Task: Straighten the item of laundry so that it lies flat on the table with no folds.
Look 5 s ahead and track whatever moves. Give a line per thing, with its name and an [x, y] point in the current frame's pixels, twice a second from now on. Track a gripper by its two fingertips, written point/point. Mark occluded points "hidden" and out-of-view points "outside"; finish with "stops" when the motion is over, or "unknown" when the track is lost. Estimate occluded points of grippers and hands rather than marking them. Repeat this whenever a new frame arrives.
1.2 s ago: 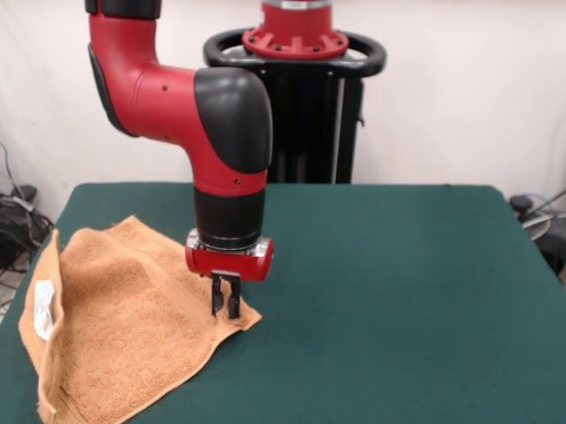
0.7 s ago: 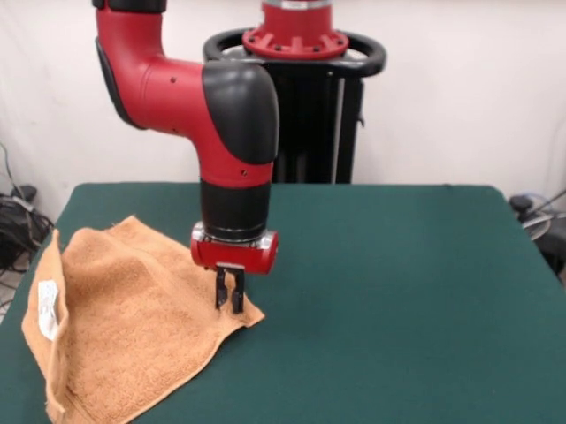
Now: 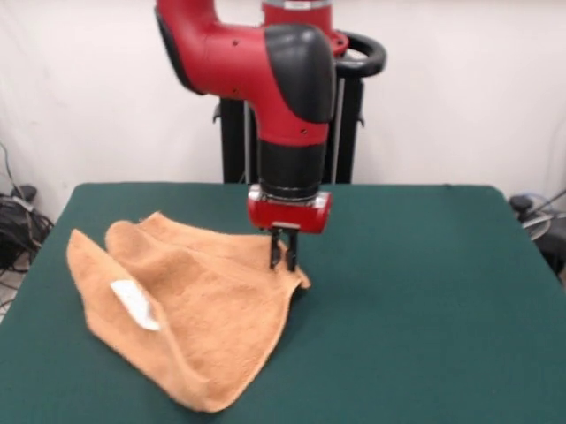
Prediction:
orange towel: [191, 303] [216, 287] [235, 273] [270, 259] [287, 248] [293, 248] stops
black two-finger gripper: [273, 268]/[291, 271] [296, 252]/[314, 254] [315, 233]/[332, 235] [345, 216]/[362, 217] [357, 201]/[374, 203] [351, 197]/[387, 205] [348, 197]/[383, 206] [328, 202]/[364, 211] [288, 226]/[324, 235] [249, 251]/[285, 260] [213, 250]/[251, 260]

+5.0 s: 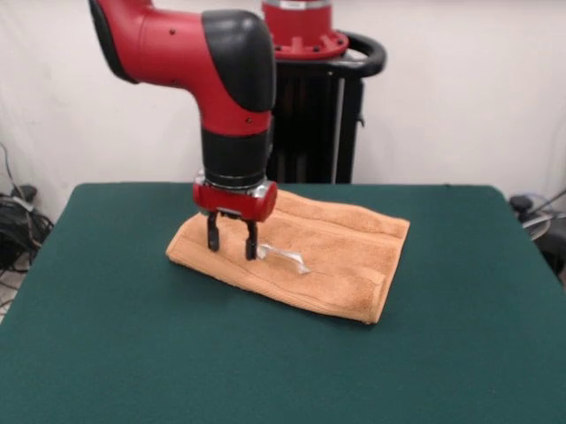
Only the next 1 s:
black two-finger gripper: [213, 250]/[251, 260] [157, 226]/[194, 237] [136, 214]/[173, 225]

